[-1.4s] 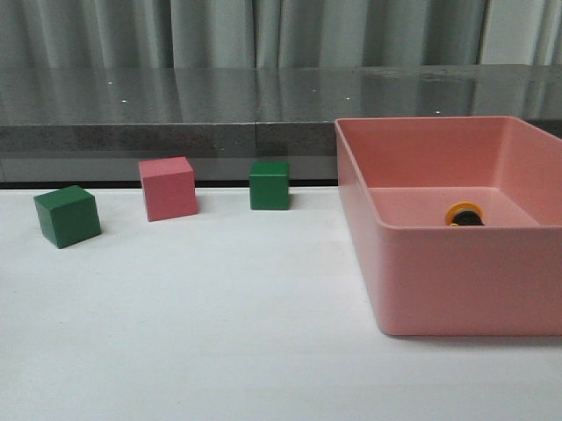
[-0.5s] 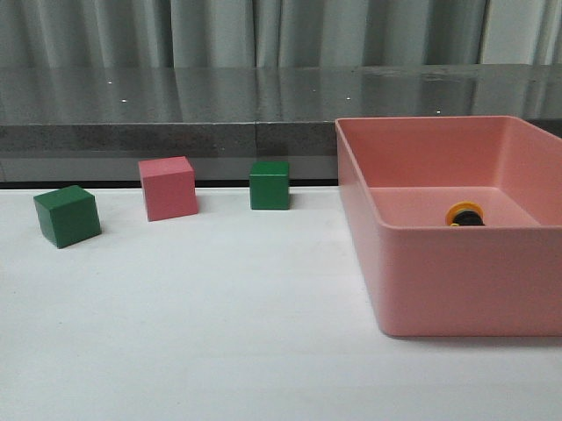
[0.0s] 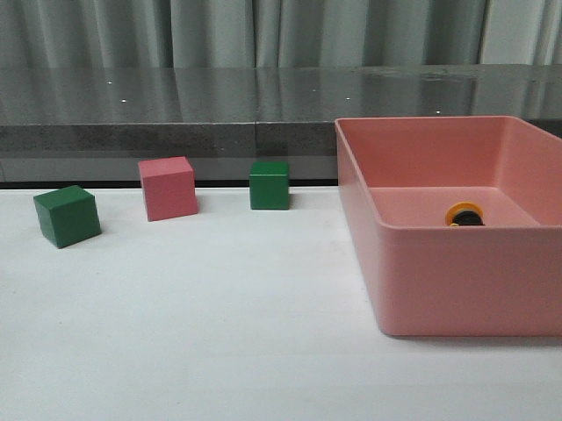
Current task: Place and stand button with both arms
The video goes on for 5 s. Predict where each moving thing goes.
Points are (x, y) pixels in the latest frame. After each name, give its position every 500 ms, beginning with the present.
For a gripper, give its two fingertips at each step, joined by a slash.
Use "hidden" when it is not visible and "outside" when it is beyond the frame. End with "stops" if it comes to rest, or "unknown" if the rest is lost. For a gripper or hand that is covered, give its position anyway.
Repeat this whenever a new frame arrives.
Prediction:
yellow-capped push button: (469, 231) (469, 231) (469, 231) (469, 231) (468, 233) (382, 105) (257, 165) (180, 246) (180, 267) stops
robot's right gripper: outside outside (509, 90)/(560, 100) (480, 189)/(531, 194) (485, 218)/(519, 221) (440, 75)/(469, 76) (283, 117)/(290, 100) (226, 234)/(224, 210) (226, 245)/(224, 212) (221, 124)/(231, 102) outside

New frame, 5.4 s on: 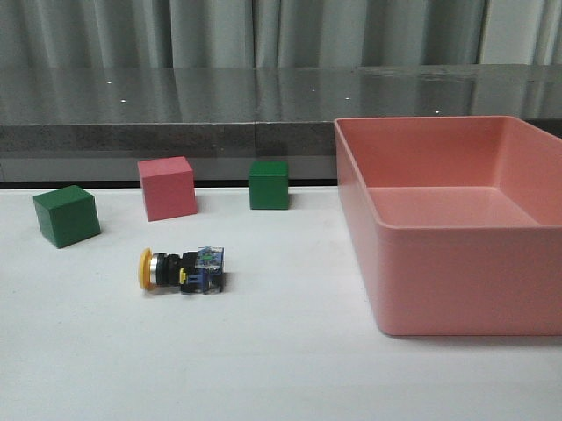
robot's left gripper: outside outside outside outside outside outside/(32, 55) (1, 58)/(55, 81) (35, 61)/(87, 88) (84, 48)/(120, 75) (69, 97)/(92, 130) (96, 147)/(111, 184)

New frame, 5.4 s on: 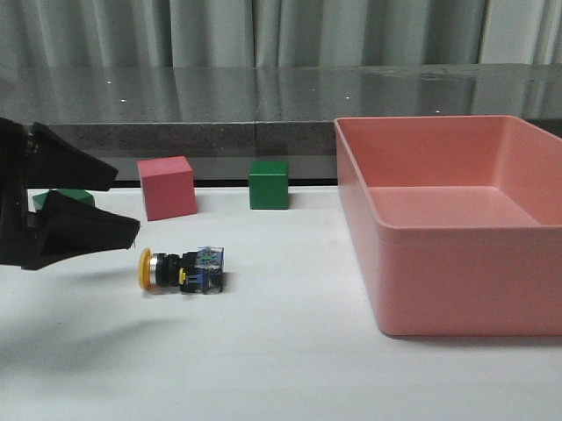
yellow-capped push button: (182, 270) (182, 270) (182, 270) (183, 270) (160, 196) (153, 150) (122, 220) (128, 237) (139, 238) (142, 245) (144, 246)
robot's left gripper: (109, 182)/(120, 221) (136, 213)/(145, 249) (155, 247)/(161, 284) (157, 266)/(160, 284) (139, 200)/(140, 218) (127, 127)/(118, 147) (109, 182)/(90, 200) (112, 201)/(93, 219) (124, 206)/(107, 225) (126, 208)/(105, 230) (115, 189)/(83, 221)

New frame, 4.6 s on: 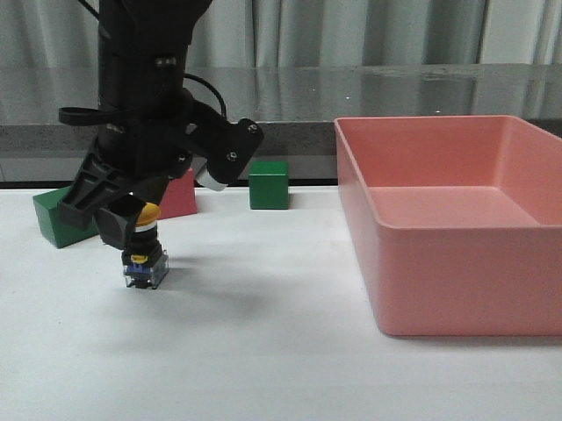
robot's left gripper: (128, 204)/(102, 232) (100, 169)/(69, 201) outside outside stops

